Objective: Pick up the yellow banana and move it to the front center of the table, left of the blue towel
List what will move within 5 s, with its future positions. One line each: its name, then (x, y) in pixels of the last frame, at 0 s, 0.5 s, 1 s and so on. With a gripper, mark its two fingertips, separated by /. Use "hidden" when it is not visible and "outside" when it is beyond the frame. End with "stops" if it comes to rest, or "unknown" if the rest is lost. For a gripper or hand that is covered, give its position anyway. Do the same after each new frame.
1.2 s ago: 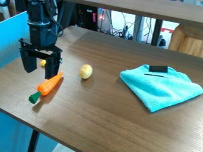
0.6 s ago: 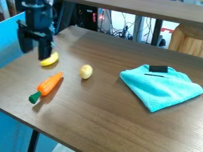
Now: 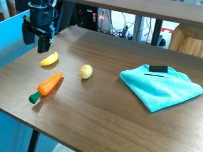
yellow banana: (50, 60) (50, 60) (50, 60) (50, 60) (50, 60) (44, 47) (52, 42) (74, 67) (96, 93) (100, 112) (100, 116)
black robot gripper: (30, 43)/(43, 52) (32, 47)/(44, 54) (38, 55)/(50, 61) (43, 60)/(53, 65) (47, 60)/(54, 65) (41, 47)/(48, 51) (50, 42)/(57, 47) (72, 67)/(79, 73) (94, 92)/(101, 99) (97, 111)/(104, 120) (96, 115)/(103, 124)

